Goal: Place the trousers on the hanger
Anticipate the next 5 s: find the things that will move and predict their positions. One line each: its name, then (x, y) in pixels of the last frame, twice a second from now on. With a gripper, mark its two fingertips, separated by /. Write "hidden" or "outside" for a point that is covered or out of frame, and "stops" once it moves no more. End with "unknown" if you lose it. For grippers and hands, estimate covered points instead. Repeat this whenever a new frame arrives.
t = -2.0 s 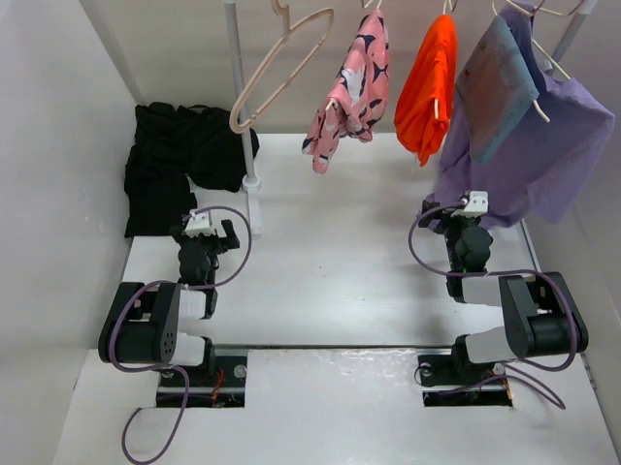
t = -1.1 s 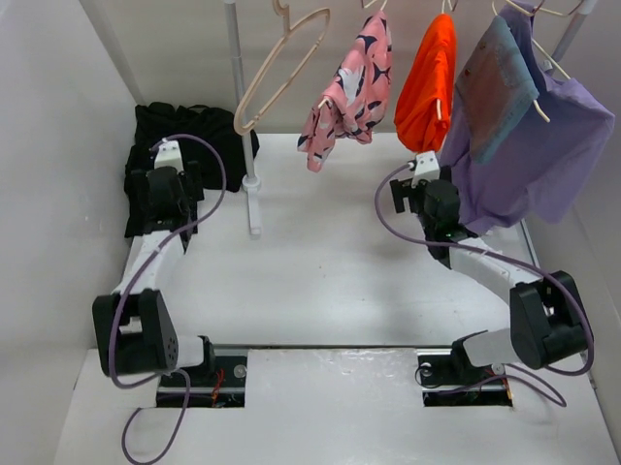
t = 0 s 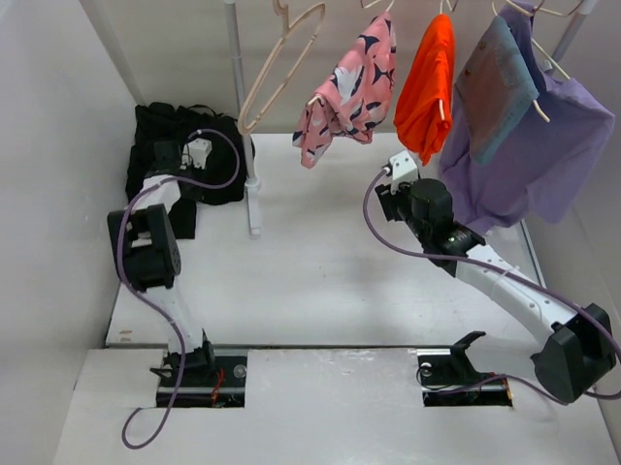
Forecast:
black trousers: (181, 164) (186, 181) (221, 229) (226, 238) (226, 240) (233, 259) (241, 271) (248, 274) (253, 272) (280, 261) (298, 252)
robot's left gripper: (200, 190)/(202, 191) (193, 217)/(195, 221) (181, 196)/(219, 221) (178, 164)/(213, 170) (183, 191)/(185, 191) (217, 222)/(218, 224) (254, 224)/(255, 228) (296, 214)/(297, 217) (295, 209)/(297, 215) (300, 224)/(311, 262) (312, 312)/(306, 337)
robot's right gripper: (382, 194)/(399, 185) (342, 248)/(363, 221) (330, 242)/(354, 216) (333, 237)/(360, 213) (350, 231)/(381, 211) (351, 240)/(380, 220) (381, 210)/(418, 205) (307, 258)/(328, 231) (303, 259)/(303, 259) (423, 205)/(423, 205) (443, 216)/(443, 216)

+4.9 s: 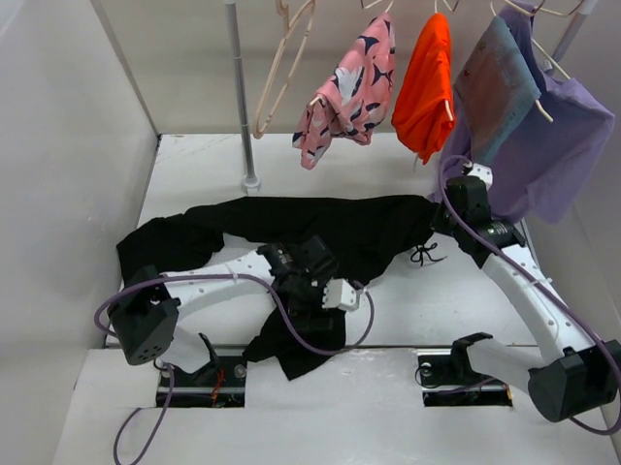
black trousers: (295, 255) (313, 236) (295, 217) (305, 232) (310, 239) (308, 237) (303, 236) (303, 236) (307, 260) (309, 265) (309, 265)
robot's left gripper: (314, 296)/(309, 332) (264, 254)/(265, 256) (112, 163)/(116, 164) (172, 169)/(174, 170) (163, 153)/(198, 171) (150, 269)/(179, 292) (146, 275)/(148, 277) (93, 260)/(96, 262) (94, 283)/(122, 299) (158, 214)/(187, 221) (172, 224)/(200, 222)
robot's right gripper: (438, 217)/(439, 217) (473, 216)/(473, 216) (505, 197)/(506, 197) (461, 210)/(462, 210) (438, 202)/(471, 214) (433, 246)/(461, 266) (433, 269)/(434, 270) (472, 250)/(472, 250) (486, 244)/(502, 277) (450, 215)/(474, 238) (443, 203)/(463, 224)

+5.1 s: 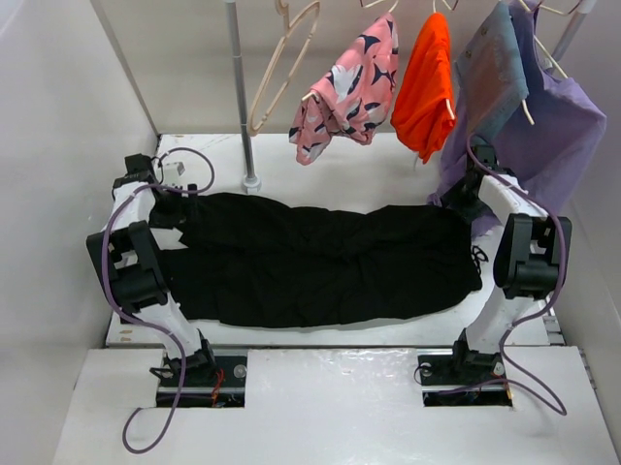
black trousers: (309, 265) (313, 264) (313, 265) (308, 268) (296, 272) (300, 277) (302, 278) (303, 278) (309, 281) stops
robot's left gripper: (174, 226)/(201, 224) (188, 225)/(190, 225) (145, 169)/(147, 169) (139, 210)/(142, 210) (120, 246)/(123, 247) (130, 286)/(133, 286) (119, 298)/(132, 302) (115, 272)/(139, 278) (134, 309)/(156, 314) (126, 294)/(150, 300) (131, 310)/(151, 317)
robot's right gripper: (446, 209)/(458, 221) (446, 215)/(446, 215) (461, 203)/(461, 203) (463, 214)/(463, 214) (455, 235)/(455, 235) (454, 263)/(454, 263) (454, 252)/(469, 279) (442, 230)/(460, 250) (441, 262)/(457, 284) (456, 241)/(476, 269) (450, 281)/(451, 282)

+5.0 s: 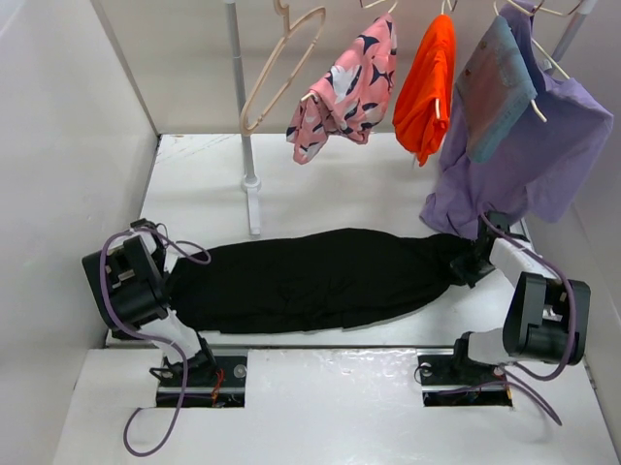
black trousers: (310, 282) (325, 265) (320, 266) (332, 267) (355, 266) (327, 264) (296, 268) (283, 274) stops
robot's left gripper: (131, 310)/(151, 317) (152, 273)/(173, 280) (134, 262)/(160, 267) (136, 236)/(171, 244) (173, 282)/(201, 292) (191, 281)/(202, 286) (182, 277)/(201, 284) (149, 270)/(183, 273) (157, 220)/(194, 226) (229, 225)/(257, 246) (253, 255)/(269, 276)
robot's right gripper: (450, 281)/(451, 282) (480, 263)/(486, 272) (461, 269)/(479, 296) (473, 273)/(473, 273) (500, 226)/(501, 227) (355, 210)/(356, 210) (275, 255)/(276, 255) (227, 295)/(251, 276) (215, 325)/(234, 292) (286, 295)/(315, 275) (356, 252)/(385, 256)

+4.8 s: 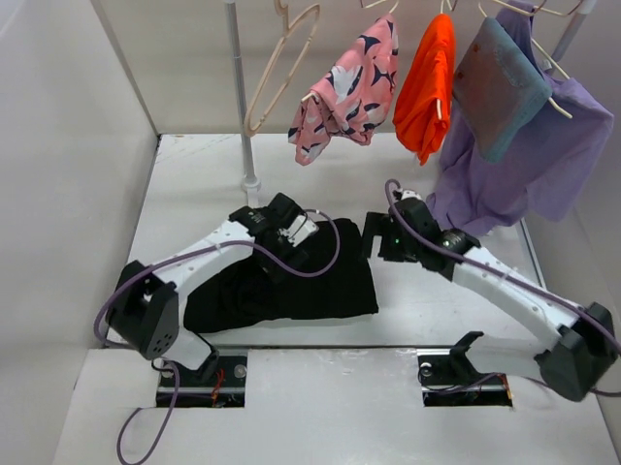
black trousers: (281, 277) (282, 277) (304, 271) stops
beige plastic hanger: (282, 62) (282, 62) (282, 62) (282, 62) (282, 62) (282, 62) (283, 61) (289, 49) (294, 47) (281, 42) (270, 73)
robot's left gripper: (255, 249)/(276, 276) (243, 273)/(245, 275) (208, 247)/(210, 249) (178, 277)/(198, 286) (196, 245)/(213, 254) (190, 252)/(210, 264) (165, 84)/(223, 107) (251, 78)/(292, 93) (255, 82)/(279, 90) (266, 87)/(270, 89) (256, 109)/(260, 110)
robot's right gripper: (356, 250)/(387, 253) (346, 259)/(364, 263) (376, 257)/(376, 257) (376, 254)/(391, 261) (373, 228)/(373, 228) (367, 241)/(367, 242) (364, 233)/(377, 235) (369, 246)/(383, 248) (377, 245)/(392, 247) (384, 245)/(399, 247) (372, 246)/(388, 246)

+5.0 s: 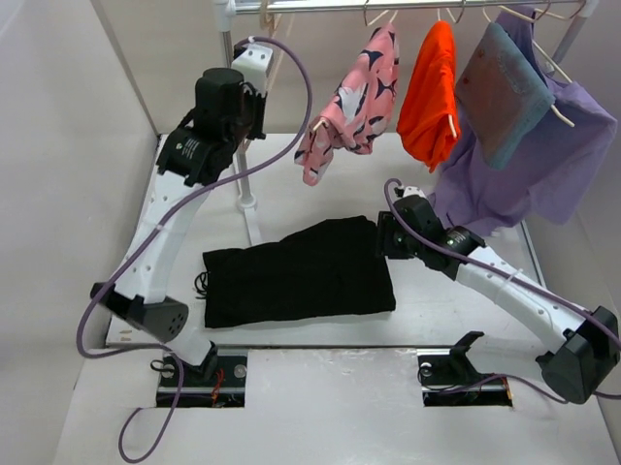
beige plastic hanger: (270, 72) (288, 97) (272, 145) (274, 189) (272, 205) (283, 249) (302, 246) (321, 238) (321, 238) (315, 240) (298, 242)
robot's left gripper: (256, 110)/(260, 111) (273, 146)/(277, 147) (261, 199)/(264, 200) (269, 239)/(272, 240) (270, 260)/(275, 260) (244, 247)/(278, 254) (241, 236)/(272, 239) (242, 226)/(272, 231) (251, 226)/(276, 238) (265, 250)/(267, 251) (251, 245)/(254, 246)
robot's right gripper: (372, 245)/(388, 246) (360, 238)/(376, 238) (328, 244)/(353, 241) (277, 208)/(301, 217) (269, 224)/(273, 226) (289, 263)/(292, 263) (310, 250)/(313, 250) (323, 251)/(326, 252) (323, 249)/(325, 250) (317, 253)/(320, 253) (314, 260)/(336, 263)

